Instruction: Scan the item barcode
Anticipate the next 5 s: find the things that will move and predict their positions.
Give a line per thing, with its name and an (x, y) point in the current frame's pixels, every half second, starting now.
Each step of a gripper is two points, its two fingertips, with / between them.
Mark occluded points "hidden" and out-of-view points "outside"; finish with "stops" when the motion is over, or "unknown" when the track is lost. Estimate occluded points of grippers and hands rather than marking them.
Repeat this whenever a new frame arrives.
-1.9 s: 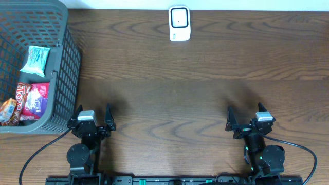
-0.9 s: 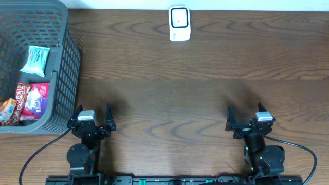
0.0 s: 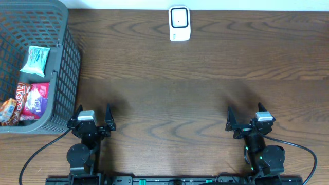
robot's left gripper: (83, 106)/(108, 105) (83, 106)/(108, 105) (83, 106)/(108, 105) (83, 106)/(108, 105) (84, 106)/(108, 104) (86, 107)/(107, 103) (92, 108)/(108, 102) (90, 107)/(110, 103) (86, 108)/(107, 104) (85, 109)/(107, 105) (82, 104)/(106, 101)

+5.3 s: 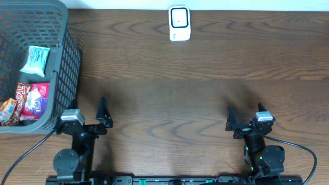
pink and purple packet: (35, 101) (35, 101) (35, 101) (35, 101) (35, 101) (35, 101) (35, 101) (35, 101) (35, 101) (30, 84) (21, 45)
red-brown candy bar: (19, 104) (19, 104) (19, 104) (19, 104) hidden (19, 104) (19, 104) hidden hidden hidden (34, 104)
small orange packet: (7, 110) (7, 110) (7, 110) (7, 110) hidden hidden hidden hidden hidden hidden (21, 112)
robot's left gripper: (76, 100)/(102, 98) (68, 98)/(96, 96) (67, 84)/(97, 81) (69, 76)/(99, 74) (23, 53)/(52, 34) outside/(16, 48) (19, 92)/(40, 71) (29, 95)/(49, 79) (43, 100)/(52, 94) (47, 92)/(49, 91) (20, 40)/(23, 38)

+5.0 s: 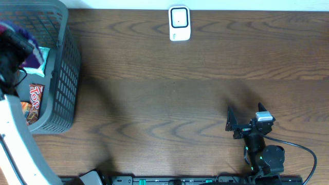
pink and purple packet: (21, 45) (99, 55) (178, 65) (186, 83) (186, 87) stops
robot's left gripper: (20, 40)/(23, 38) (121, 33)/(124, 33) (179, 64)/(182, 65) (187, 85)/(193, 88) (168, 53)/(193, 63) (49, 48)/(82, 38) (27, 73)/(53, 51) (35, 76)/(59, 55) (34, 77)/(58, 56) (33, 78)/(57, 58) (32, 81)/(55, 60)

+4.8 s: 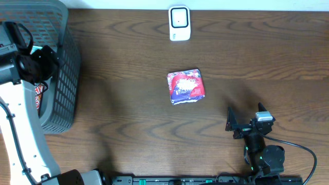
teal wipes packet: (36, 61) (37, 61) (39, 63) (39, 63) (39, 63) (39, 63) (31, 52) (18, 35) (6, 17) (37, 13) (98, 28)
robot's left gripper: (32, 83)/(56, 62) (30, 84)/(52, 63) (31, 87)/(53, 66) (30, 81)/(52, 60) (12, 80)/(34, 57) (17, 64)/(42, 52) (26, 61)/(49, 54) (46, 67)/(48, 66) (28, 50)/(31, 49) (31, 16)/(34, 15) (148, 50)/(150, 50)

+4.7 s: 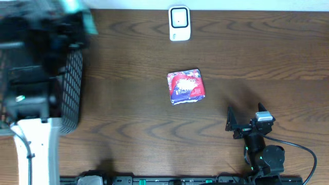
pink and purple packet: (186, 87) (190, 85) (194, 83) (198, 81) stops
teal wipes packet: (79, 15) (111, 37) (142, 59) (174, 80) stops
robot's left gripper: (86, 15)/(88, 14) (159, 73)/(161, 73) (166, 94)/(168, 94) (172, 82)/(179, 82) (145, 56)/(164, 53) (64, 51)/(88, 41) (13, 70)/(34, 52) (29, 100)/(48, 85) (32, 106)/(51, 95) (41, 105)/(49, 100) (45, 103)/(46, 102)

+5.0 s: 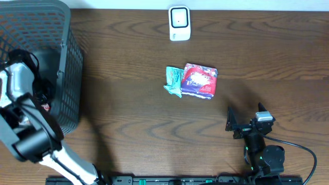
red-brown candy bar: (43, 104) (47, 93) (51, 84) (51, 84) (51, 84) (45, 60) (37, 31) (124, 32) (160, 67) (154, 78) (145, 80)
robot's left gripper: (45, 103)/(46, 102) (26, 67)/(26, 66) (24, 71)/(34, 63) (35, 87)/(55, 70) (45, 96)/(64, 80) (54, 88)/(55, 87) (28, 31)/(28, 30) (139, 33)/(140, 33) (164, 75)/(164, 75) (155, 71)/(175, 73) (90, 30)/(116, 24)

